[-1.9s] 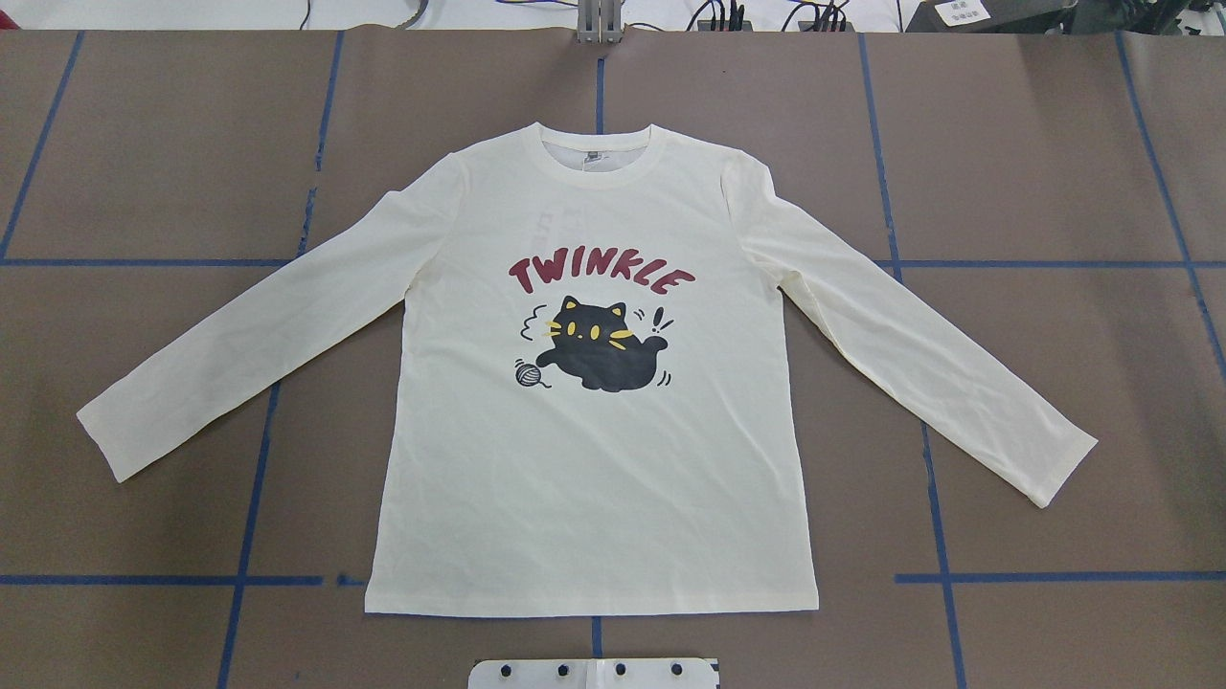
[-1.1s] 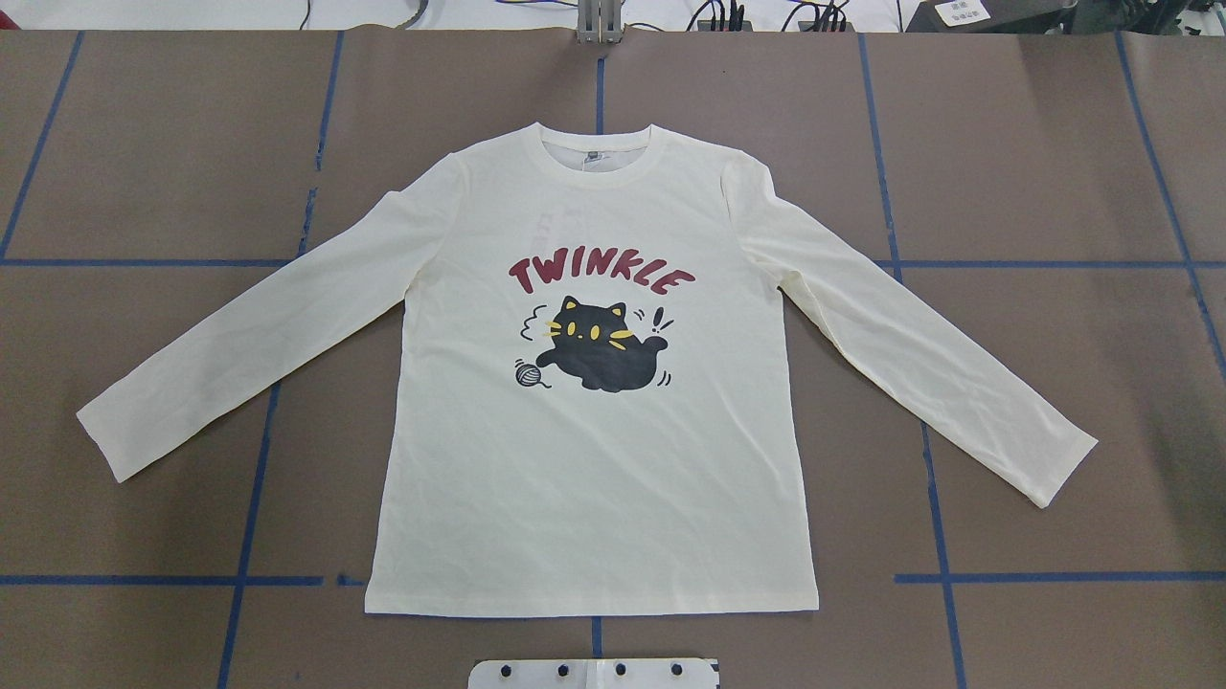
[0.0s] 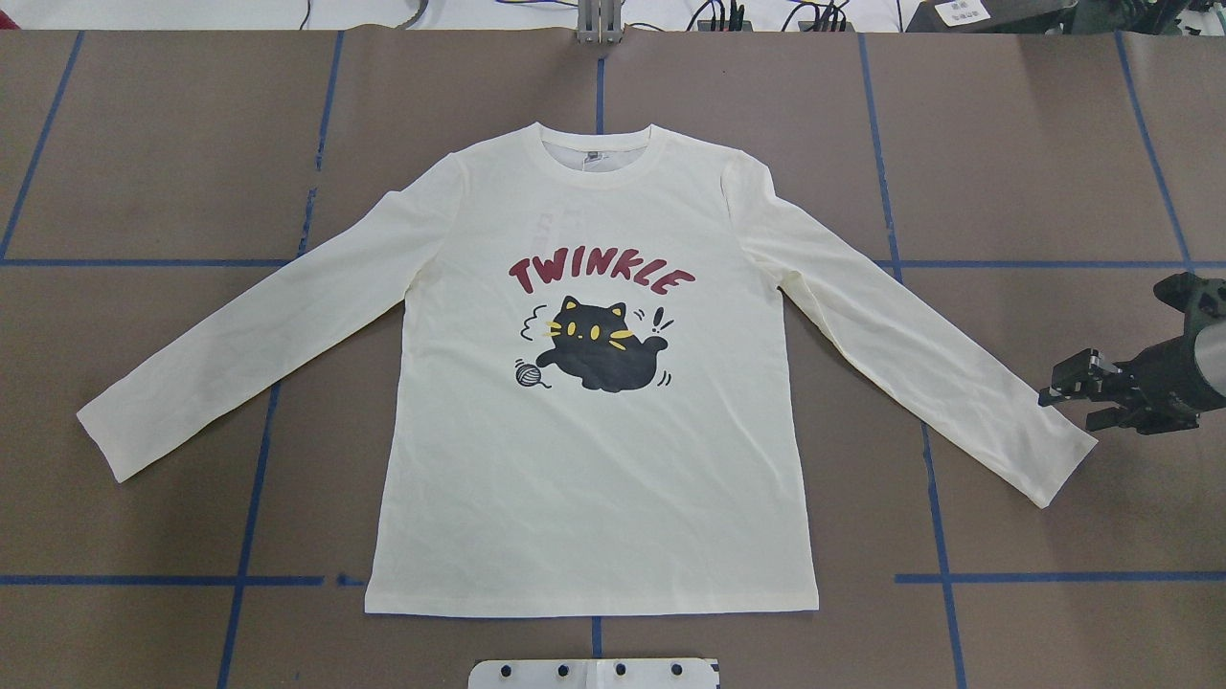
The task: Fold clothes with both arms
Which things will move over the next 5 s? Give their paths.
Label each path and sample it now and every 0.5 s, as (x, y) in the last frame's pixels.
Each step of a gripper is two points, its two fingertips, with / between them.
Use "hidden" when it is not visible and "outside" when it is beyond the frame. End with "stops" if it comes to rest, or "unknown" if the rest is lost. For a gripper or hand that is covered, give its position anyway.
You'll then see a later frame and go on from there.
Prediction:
white long-sleeve shirt: (590, 375) (590, 375) (590, 375) (590, 375) (590, 375) (582, 373) (563, 371) stops
robot's right gripper: (1041, 400)/(1086, 422) (1058, 447)/(1105, 465) (1066, 454)/(1107, 468) (1078, 446)/(1094, 452) (1075, 436)/(1076, 436) (946, 353)/(947, 353) (693, 220)/(694, 221) (505, 193)/(506, 194) (437, 232)/(438, 233) (408, 261)/(408, 262) (389, 273)/(402, 280)

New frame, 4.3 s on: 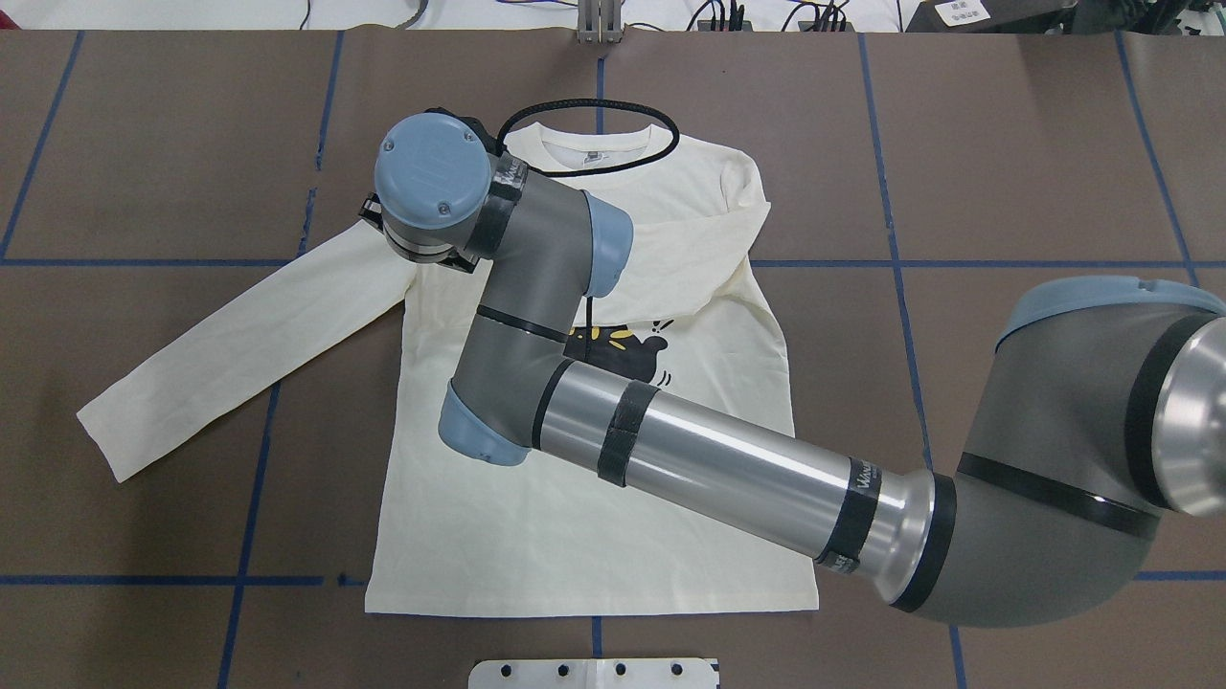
robot's left gripper: outside outside outside outside/(2, 295) (44, 372)/(98, 371) (62, 404)/(106, 404) (68, 412)/(108, 413) (70, 415)/(105, 415) (87, 418)/(92, 418) (117, 417)/(118, 417) (314, 300)/(315, 300)
robot's right gripper: (420, 249)/(420, 250) (398, 273)/(401, 274) (356, 257)/(408, 282) (414, 221)/(487, 262) (619, 239)/(686, 281) (655, 241)/(723, 284) (658, 241)/(725, 284) (660, 241)/(727, 284) (665, 243)/(733, 287) (684, 242)/(754, 288) (791, 229)/(861, 274)

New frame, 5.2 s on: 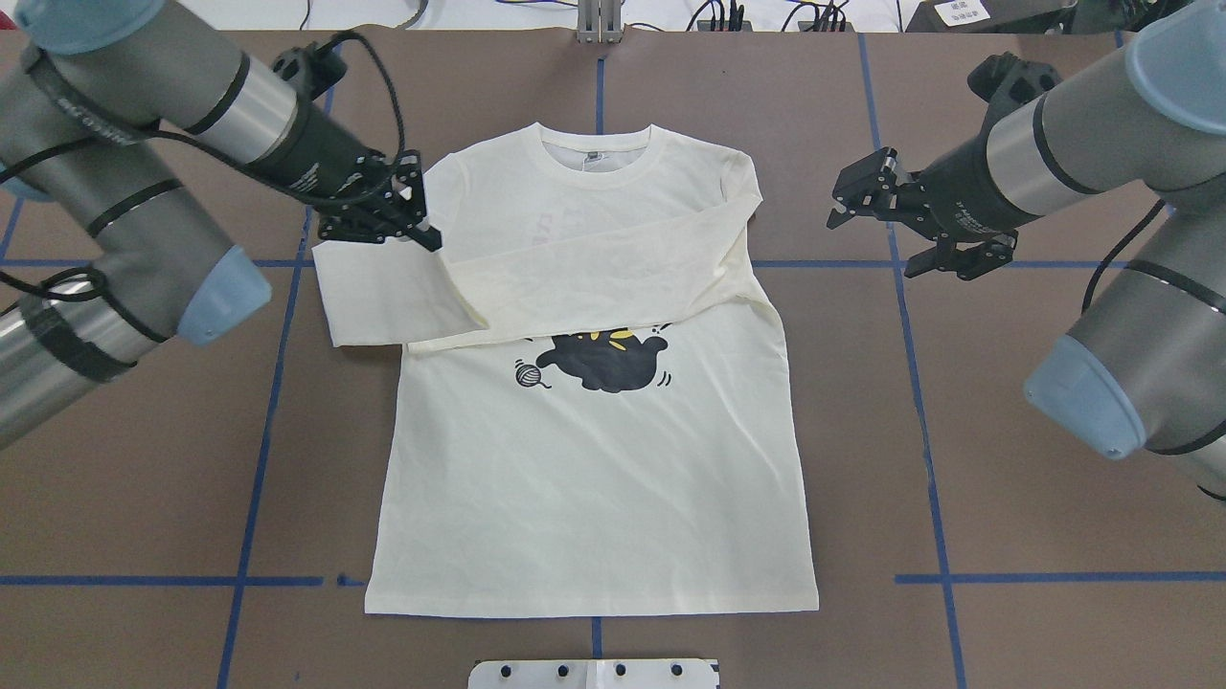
robot's left gripper: (446, 240)/(447, 240) (674, 217)/(675, 217) (741, 272)/(742, 272) (745, 282)/(753, 278) (634, 317)/(678, 297) (526, 326)/(572, 311) (497, 330)/(543, 315) stops
robot's right gripper: (833, 223)/(904, 267) (865, 211)/(936, 256) (869, 209)/(939, 254) (863, 212)/(934, 256) (793, 280)/(864, 321) (732, 461)/(802, 506) (770, 573)/(830, 620) (790, 597)/(843, 636) (793, 602)/(835, 633) (799, 597)/(829, 619) (803, 596)/(823, 611)

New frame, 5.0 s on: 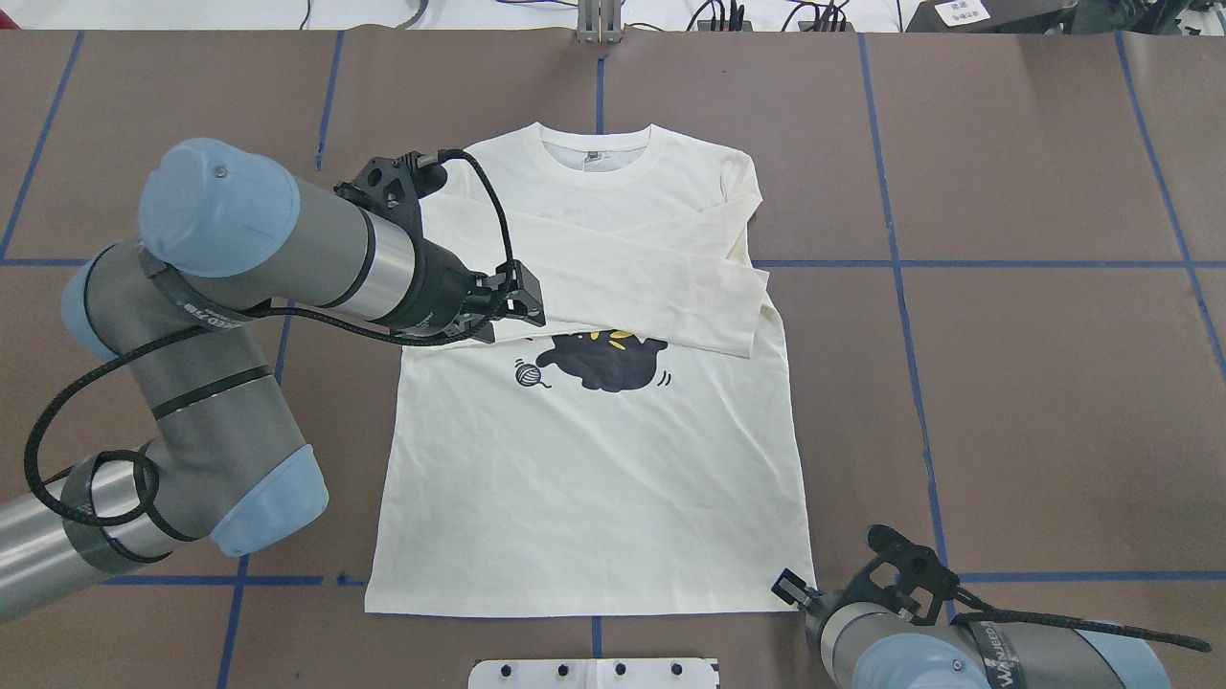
white long-sleeve shirt: (592, 379) (592, 379) (592, 379) (592, 379) (592, 379) (592, 379) (592, 379) (592, 379) (592, 379) (590, 388) (586, 409)
robot's left gripper: (495, 332)/(542, 316) (493, 332)/(540, 316) (462, 399)/(509, 382) (375, 512)/(418, 500) (362, 570)/(404, 555) (359, 593)/(399, 577) (357, 600)/(395, 584) (358, 609)/(393, 594) (365, 606)/(384, 599) (374, 618)/(375, 617) (356, 645)/(358, 644)
robot's right gripper: (803, 596)/(824, 612) (800, 604)/(801, 604) (799, 583)/(799, 583) (811, 577)/(811, 577) (811, 578)/(811, 578) (811, 578)/(811, 578) (810, 579)/(811, 579) (810, 581)/(811, 582) (810, 582)/(811, 582) (808, 583)/(808, 584) (817, 625)/(818, 625)

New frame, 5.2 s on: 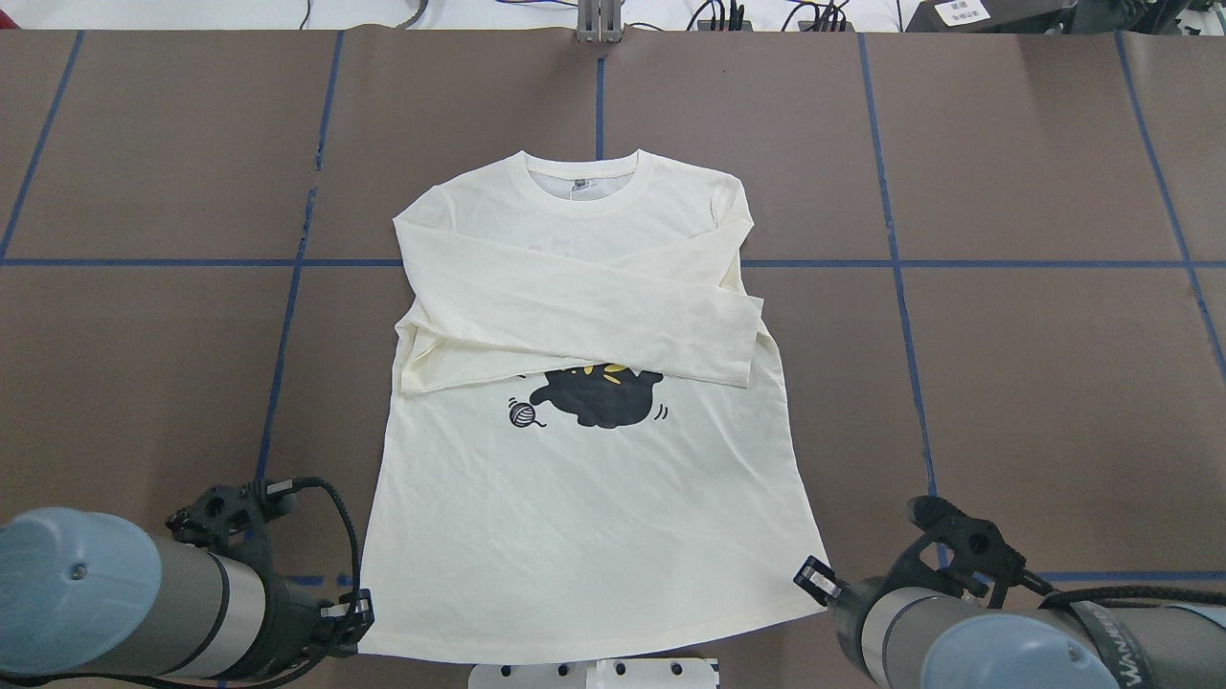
white long-sleeve shirt: (584, 419) (587, 354) (579, 303) (577, 284) (575, 275) stops
robot's left gripper: (352, 635)/(353, 634) (390, 440)/(391, 439) (362, 278)/(363, 278) (369, 213)/(370, 213) (378, 208)/(379, 208) (376, 207)/(380, 206) (370, 196)/(393, 191) (356, 187)/(380, 181) stops
robot's right gripper: (832, 596)/(833, 596) (805, 443)/(805, 443) (795, 289)/(795, 289) (760, 218)/(760, 218) (755, 192)/(756, 193) (748, 180)/(749, 180) (733, 176)/(741, 180) (751, 255)/(787, 277) (758, 334)/(796, 367) (752, 346)/(788, 380) (755, 351)/(787, 380)

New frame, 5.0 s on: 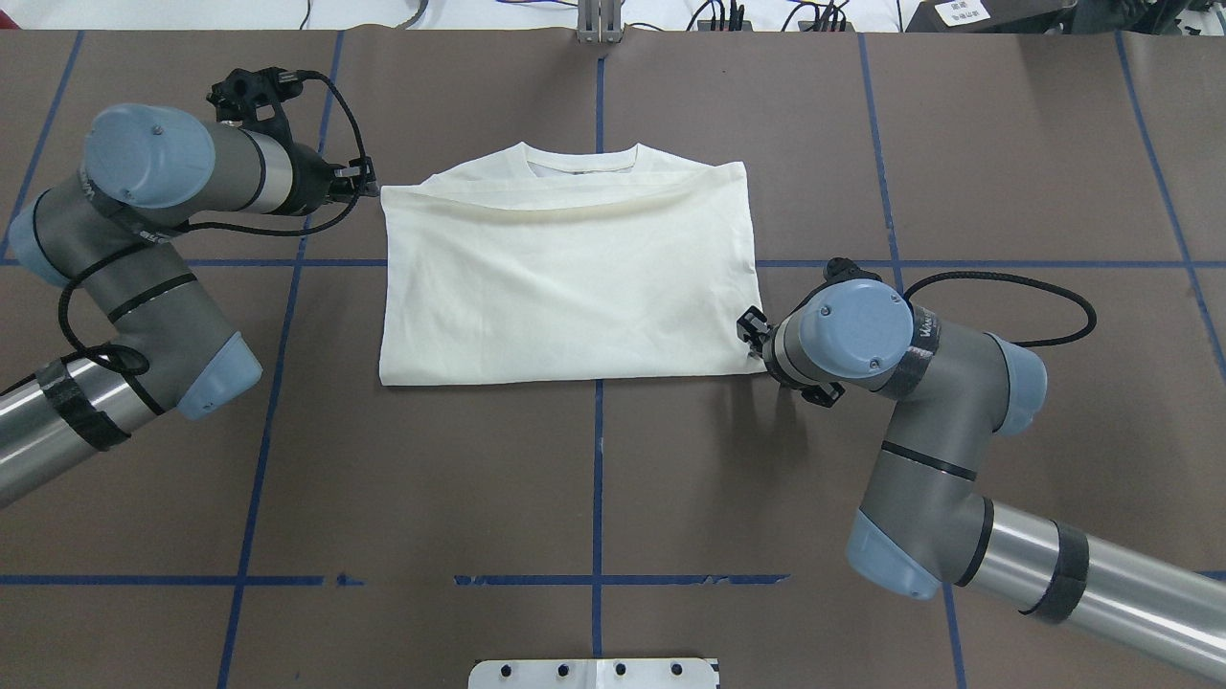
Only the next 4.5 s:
white long-sleeve shirt: (573, 270) (573, 270) (600, 303) (666, 396) (703, 478) (703, 478) (703, 478) (703, 478) (701, 475) (643, 428)
robot's left gripper: (352, 193)/(376, 188) (350, 193)/(374, 187) (355, 190)/(379, 184) (373, 224)/(402, 216) (447, 334)/(481, 318) (457, 413)/(495, 390) (456, 440)/(493, 420) (457, 442)/(483, 428) (464, 418)/(465, 418) (442, 306)/(442, 305)
robot's right gripper: (755, 351)/(787, 380) (767, 364)/(768, 365) (791, 401)/(792, 402) (821, 587)/(822, 589) outside (813, 517)/(887, 576) (811, 426)/(884, 483) (806, 418)/(878, 474) stops

